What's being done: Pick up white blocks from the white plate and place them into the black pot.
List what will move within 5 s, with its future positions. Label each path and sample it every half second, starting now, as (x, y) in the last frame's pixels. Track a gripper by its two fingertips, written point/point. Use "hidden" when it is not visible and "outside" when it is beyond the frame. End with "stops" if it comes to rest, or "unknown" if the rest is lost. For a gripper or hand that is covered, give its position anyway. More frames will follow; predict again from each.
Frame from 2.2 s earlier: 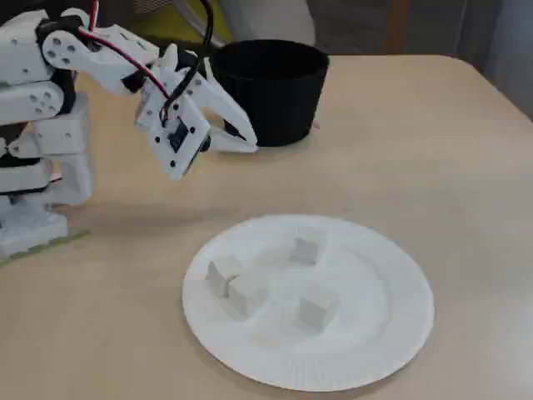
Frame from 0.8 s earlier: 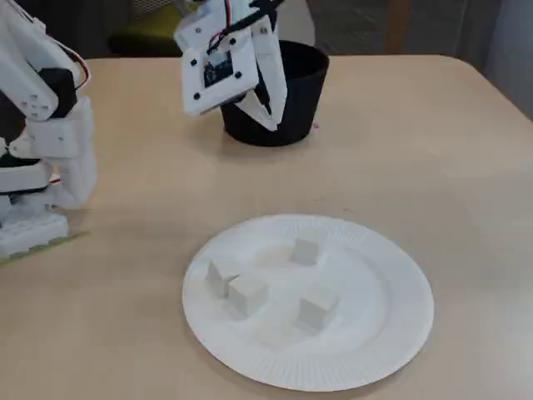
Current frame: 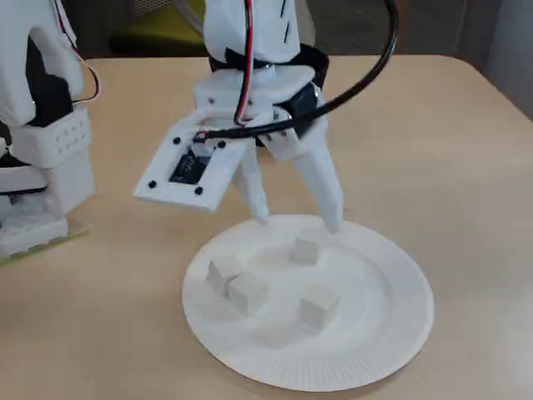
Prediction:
white block: (318, 307) (318, 307) (318, 307) (357, 264) (381, 239) hidden (279, 53) hidden hidden hidden hidden
gripper: (271, 222)/(334, 232) (289, 265)/(356, 287) (296, 290)/(353, 313) (316, 309)/(335, 317) (430, 79)/(453, 69) (294, 7)/outside (271, 59)/(284, 49) (285, 22)/(286, 21) (283, 95)/(284, 95) (270, 164)/(280, 164) (277, 199)/(337, 208)

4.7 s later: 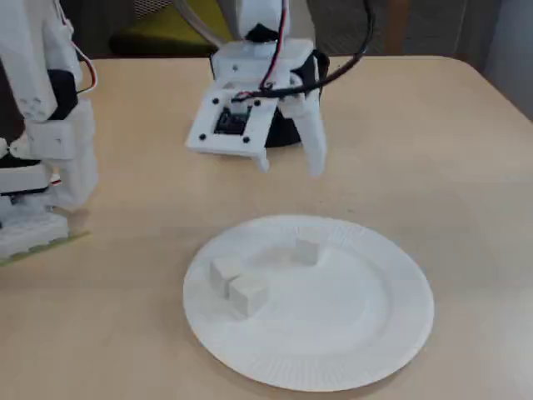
white block: (309, 247) (311, 247) (314, 247) (316, 248) (330, 244) (424, 28) (298, 12) hidden hidden hidden hidden
gripper: (269, 174)/(311, 179) (286, 212)/(349, 222) (292, 238)/(353, 250) (310, 250)/(357, 257) (324, 252)/(342, 254) (430, 52)/(445, 34) (306, 14)/outside (286, 53)/(300, 27) (283, 30)/(283, 30) (262, 151)/(262, 151) (220, 218)/(220, 218)

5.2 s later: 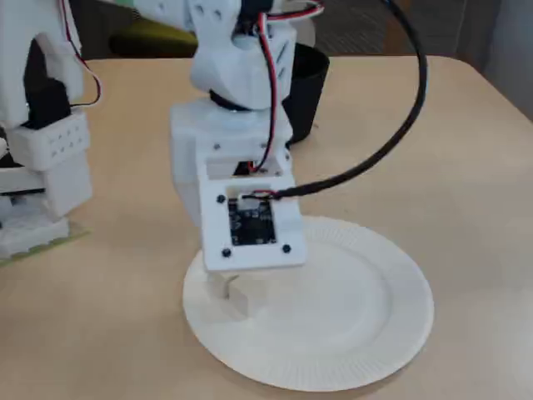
white block: (248, 294) (248, 294) (248, 294) (248, 294) (248, 294) (248, 296) (246, 302) hidden hidden (236, 303) (318, 152)
gripper: (209, 241)/(209, 241) (226, 255)/(226, 255) (222, 265)/(294, 253) (206, 271)/(282, 262) (197, 281)/(266, 275) (209, 281)/(241, 278) (214, 283)/(262, 278) (203, 296)/(279, 294) (205, 295)/(264, 292) (206, 295)/(229, 294) (316, 251)/(340, 248)

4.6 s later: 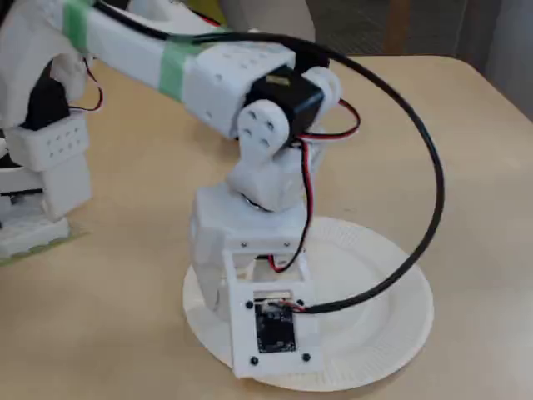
white block: (236, 303) (338, 114) (353, 16) (284, 41) hidden hidden hidden hidden hidden hidden hidden
gripper: (207, 293)/(229, 293) (383, 185)/(407, 178) outside (265, 57)/(277, 51) (270, 49)/(279, 44) (272, 123)/(272, 123) (210, 167)/(212, 184) (178, 205)/(195, 256) (167, 227)/(197, 283) (184, 239)/(211, 286) (209, 265)/(219, 280)

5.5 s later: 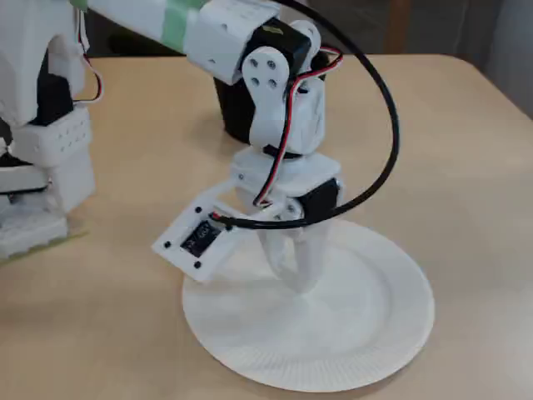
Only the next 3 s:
white block: (297, 275) (409, 131) hidden hidden hidden hidden hidden
gripper: (278, 275)/(293, 285) (405, 155)/(424, 149) outside (265, 40)/(273, 25) (281, 40)/(282, 38) (255, 50)/(255, 50) (230, 152)/(230, 152)

